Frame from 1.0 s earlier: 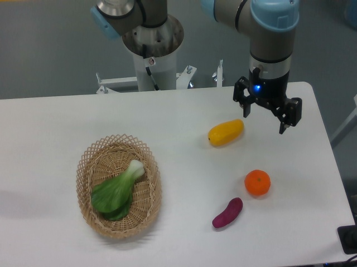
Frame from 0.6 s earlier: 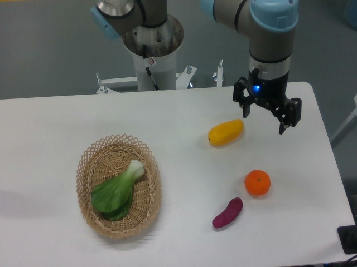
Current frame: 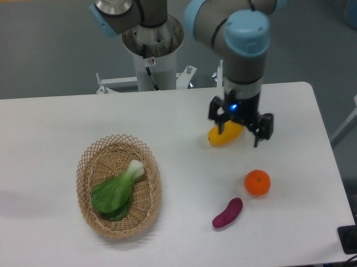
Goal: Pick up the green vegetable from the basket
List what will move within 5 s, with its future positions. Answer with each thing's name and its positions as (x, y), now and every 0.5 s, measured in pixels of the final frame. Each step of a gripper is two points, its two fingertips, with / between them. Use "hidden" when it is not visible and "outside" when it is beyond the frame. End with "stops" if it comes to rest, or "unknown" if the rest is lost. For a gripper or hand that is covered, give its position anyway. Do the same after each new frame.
green bok choy: (116, 192) (116, 192) (116, 192) (116, 192) (116, 192) (113, 193) (124, 196) (146, 197) (205, 188) (259, 180) (270, 177)
gripper: (254, 143)/(222, 132) (207, 167)/(175, 156) (159, 170)/(133, 155) (140, 174)/(118, 157) (141, 176)/(118, 159) (136, 177)/(124, 169) (136, 178)/(127, 172) (163, 181)/(153, 176) (233, 171)/(221, 167) (278, 159)/(266, 154) (287, 157)/(275, 152)

